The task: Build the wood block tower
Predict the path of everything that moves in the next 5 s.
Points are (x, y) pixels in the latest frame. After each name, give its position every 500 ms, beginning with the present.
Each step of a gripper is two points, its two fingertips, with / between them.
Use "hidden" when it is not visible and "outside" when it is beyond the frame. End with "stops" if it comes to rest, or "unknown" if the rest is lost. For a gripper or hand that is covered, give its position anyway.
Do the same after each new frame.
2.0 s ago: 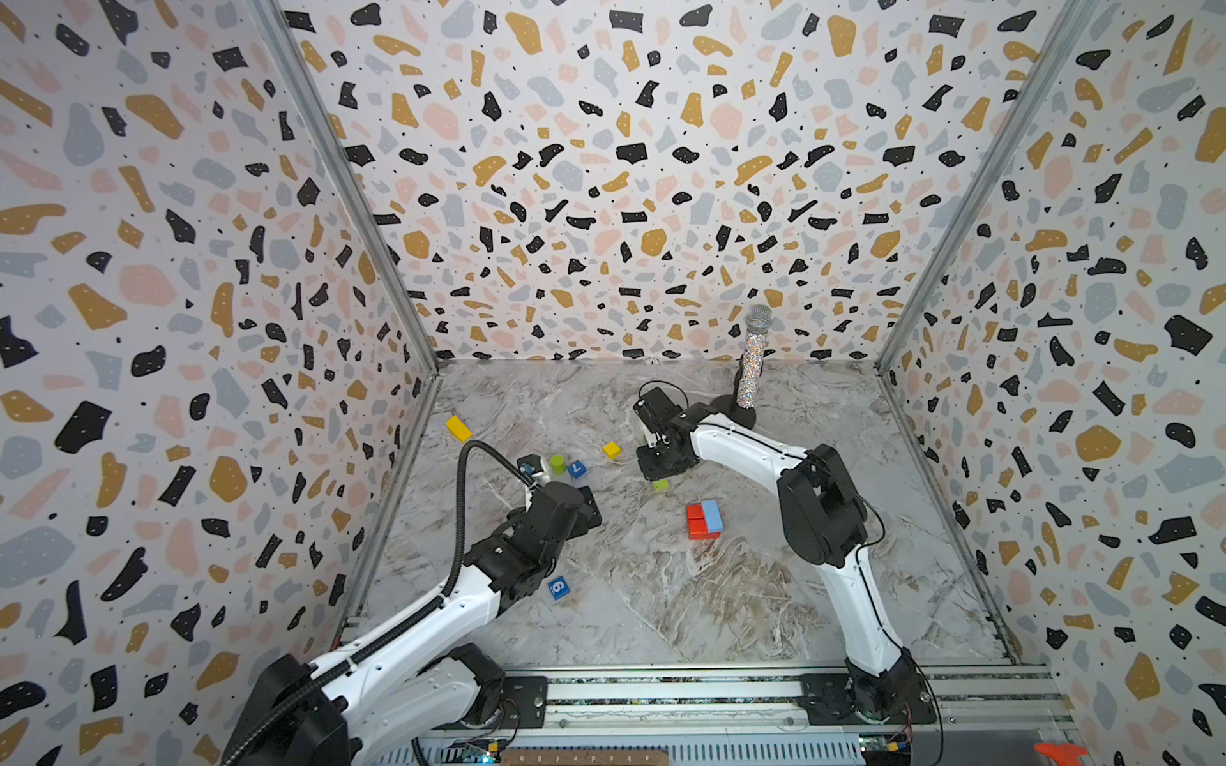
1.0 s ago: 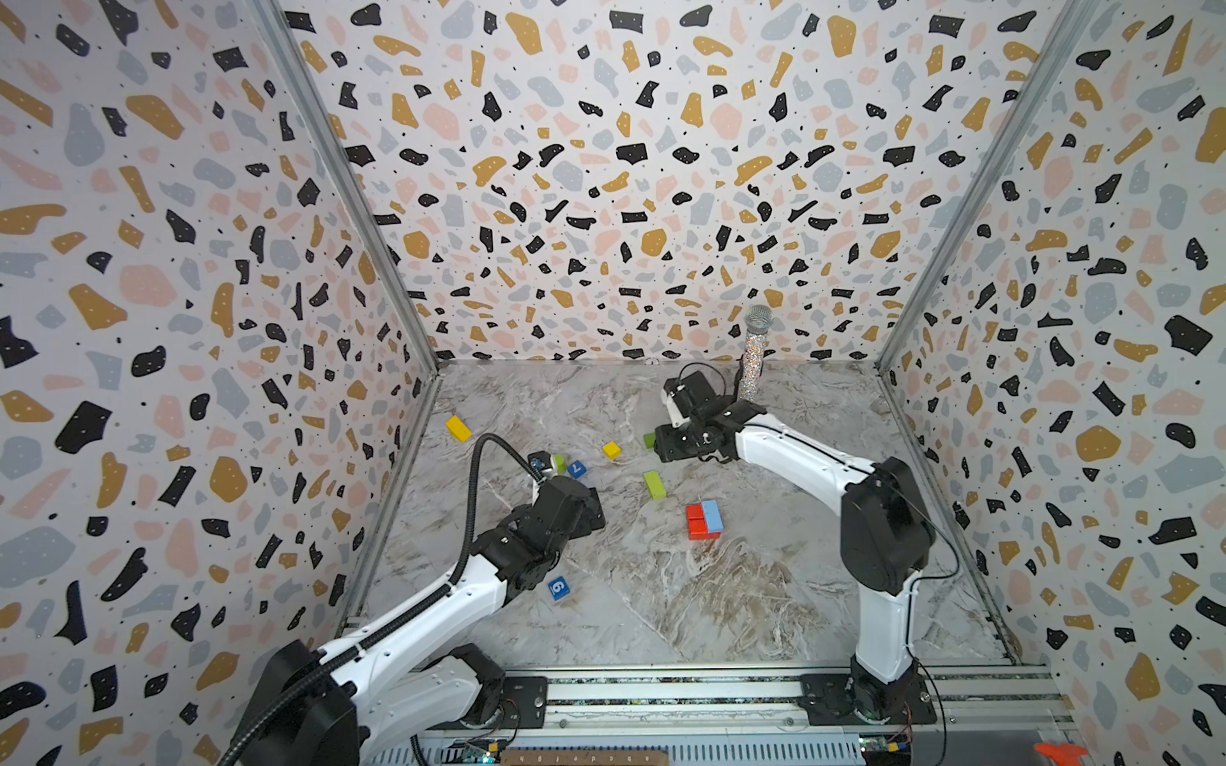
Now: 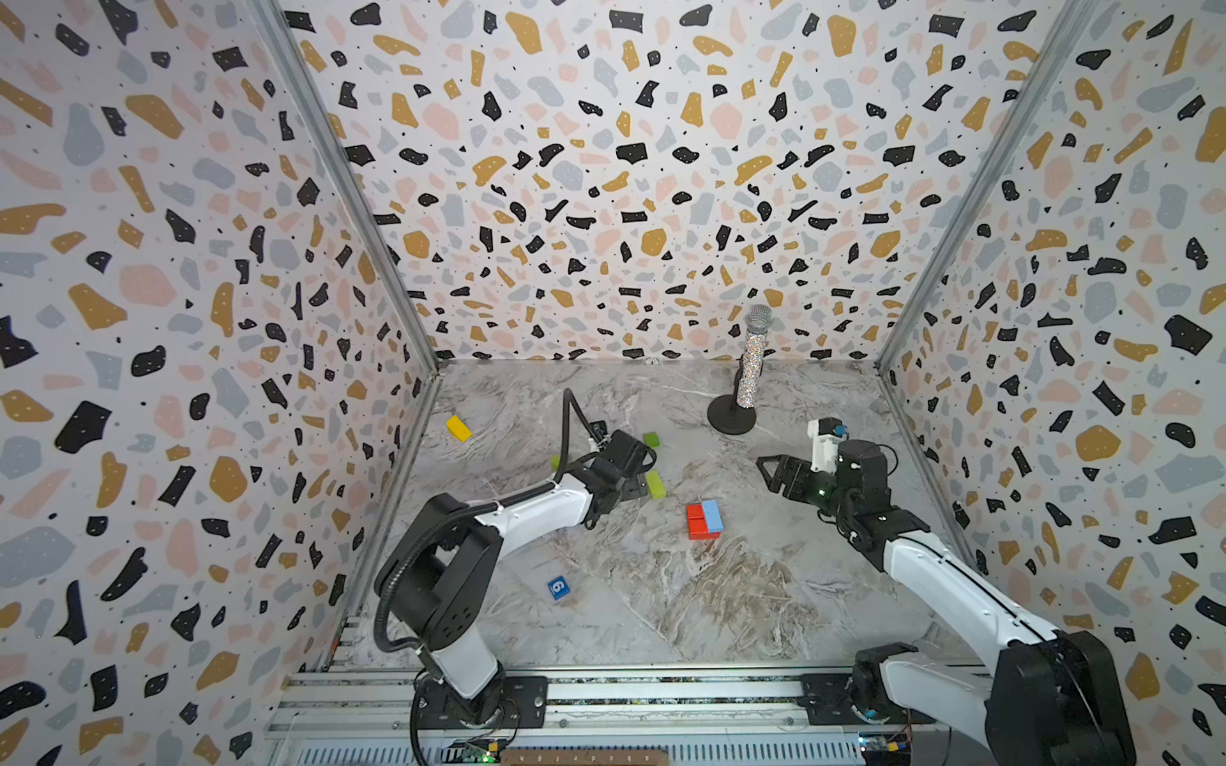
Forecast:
left gripper: (642, 465)/(646, 492) (653, 477)/(670, 490) (655, 481)/(676, 492) (653, 483)/(672, 494) (653, 484)/(671, 493) (653, 484)/(670, 492) (653, 484)/(670, 492) (656, 483)/(673, 491) (666, 485)/(682, 494) (672, 500)/(688, 507) (676, 511)/(692, 517)

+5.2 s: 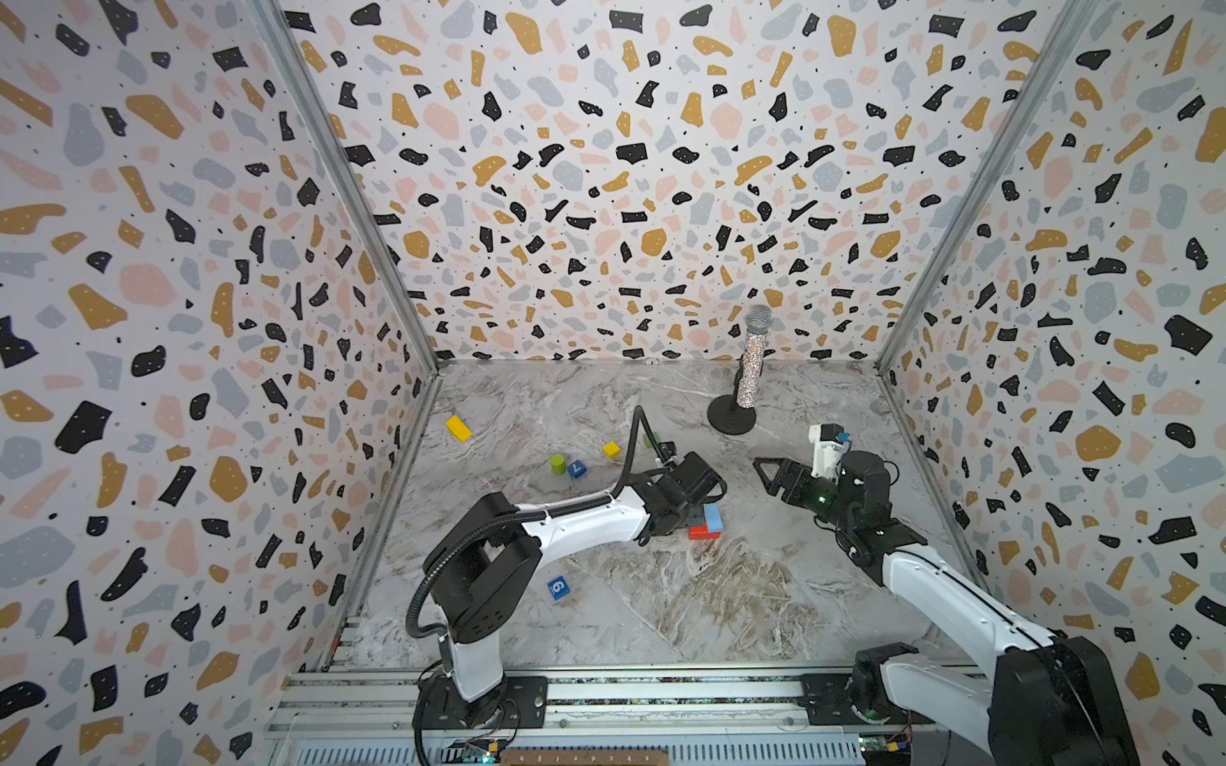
right gripper: (770, 494)/(751, 460) (770, 494)/(751, 461) (770, 494)/(751, 462) (770, 494)/(751, 462) (770, 495)/(751, 463) (767, 500)/(752, 470) (753, 509)/(747, 483) (749, 519)/(743, 494) (739, 525)/(732, 502) (730, 525)/(724, 502) (726, 525)/(720, 502)

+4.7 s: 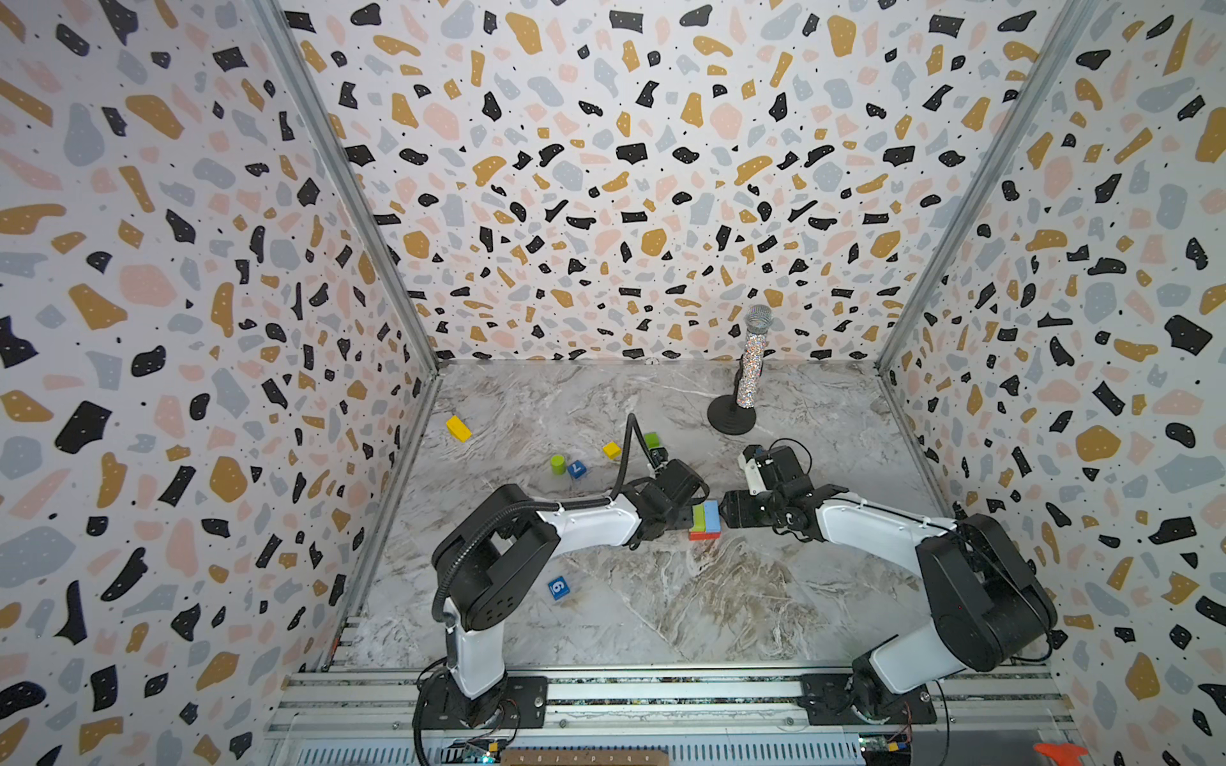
left gripper: (688, 506)/(690, 527) (687, 505)/(689, 526) (679, 496)/(682, 518) (651, 462)/(660, 489) (619, 453)/(628, 479) (605, 452)/(613, 477) stops
right gripper: (726, 525)/(720, 502) (727, 524)/(721, 501) (732, 512)/(726, 488) (726, 480)/(718, 454) (698, 459)/(691, 436) (673, 448)/(667, 426) (653, 444)/(647, 424) (649, 445)/(644, 426) stops

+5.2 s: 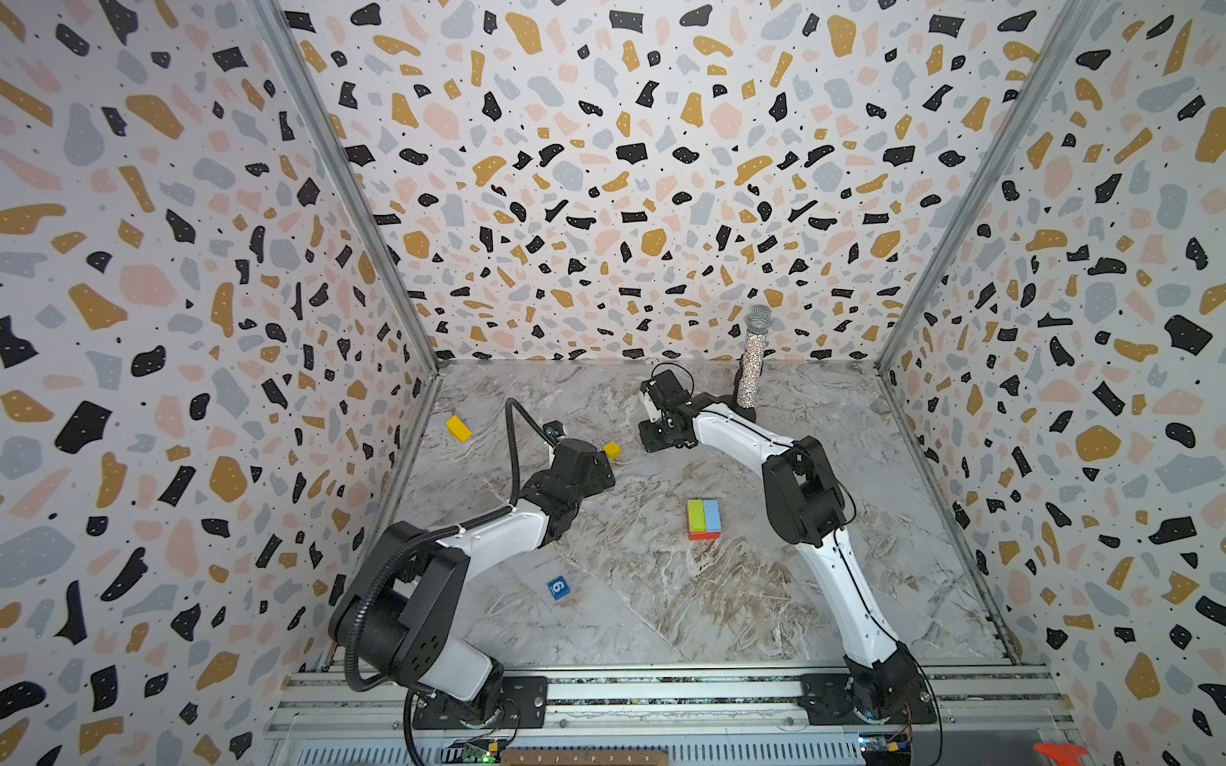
left gripper: (603, 460)/(613, 486) (603, 456)/(613, 484) (600, 448)/(611, 479) (613, 469)/(625, 502) (615, 481)/(626, 515) (603, 492)/(613, 529) stops
right gripper: (646, 450)/(642, 433) (646, 454)/(642, 437) (661, 456)/(655, 439) (693, 479)/(686, 462) (709, 507)/(703, 490) (707, 525)/(703, 507) (702, 524)/(699, 506) (697, 523)/(694, 505) stops

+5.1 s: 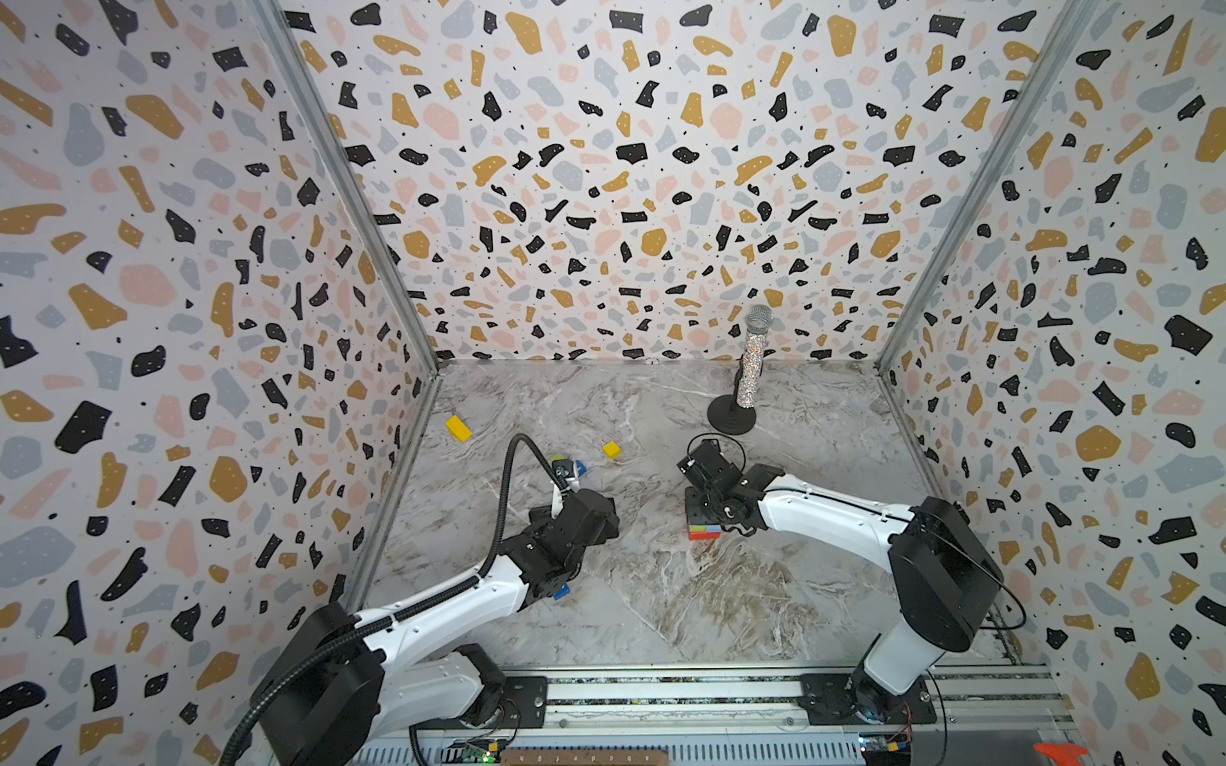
left gripper: (609, 500)/(617, 534) (609, 500)/(617, 534) (608, 498)/(615, 533) (611, 479)/(619, 515) (619, 446)/(623, 479) (615, 450)/(629, 469) (612, 452)/(631, 462) (612, 450)/(632, 458) stops
right gripper: (692, 521)/(690, 498) (692, 521)/(688, 498) (692, 521)/(689, 498) (703, 498)/(699, 471) (743, 486)/(726, 450) (750, 495)/(732, 457) stops

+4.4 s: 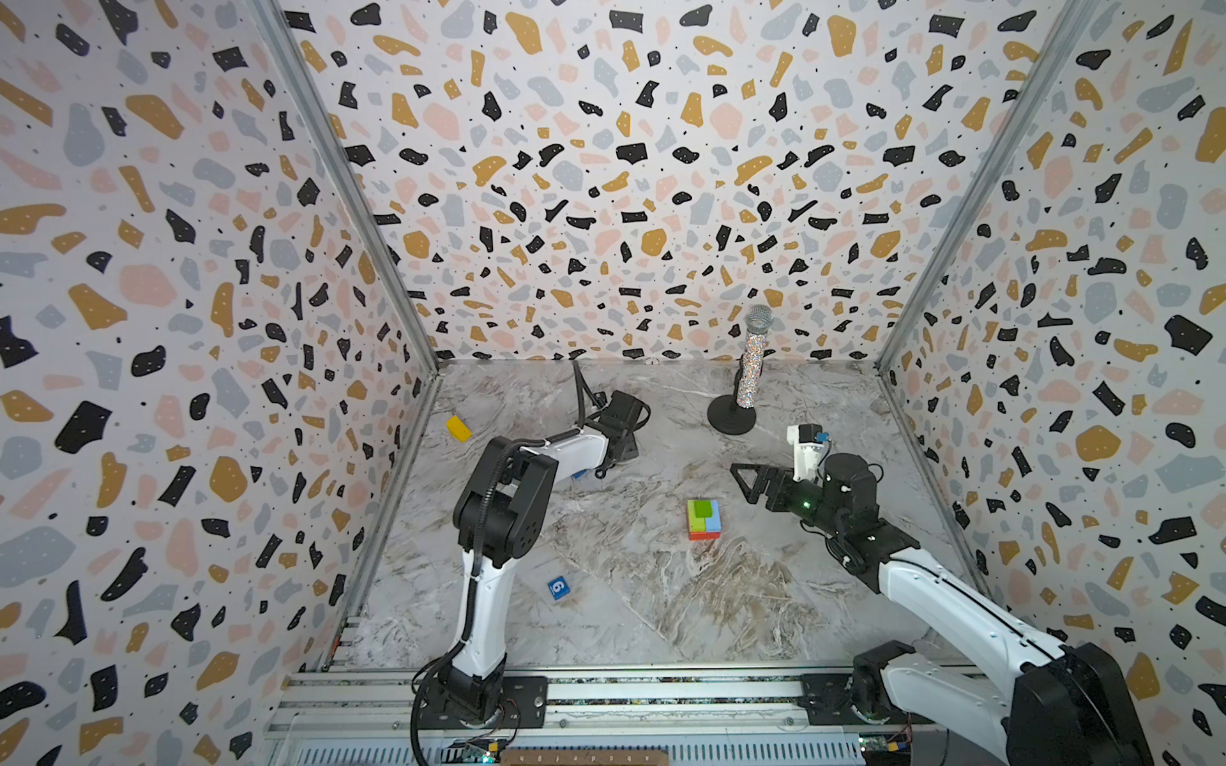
small yellow cube: hidden hidden hidden hidden hidden hidden hidden (651, 454) (763, 477) (892, 504) hidden
right gripper: (751, 502)/(730, 463) (751, 503)/(730, 465) (751, 504)/(730, 465) (751, 504)/(730, 466) (751, 504)/(730, 467) (751, 504)/(730, 467) (751, 504)/(732, 466) (753, 502)/(732, 464) (752, 502)/(732, 466) (751, 502)/(732, 470) (784, 480)/(779, 450)

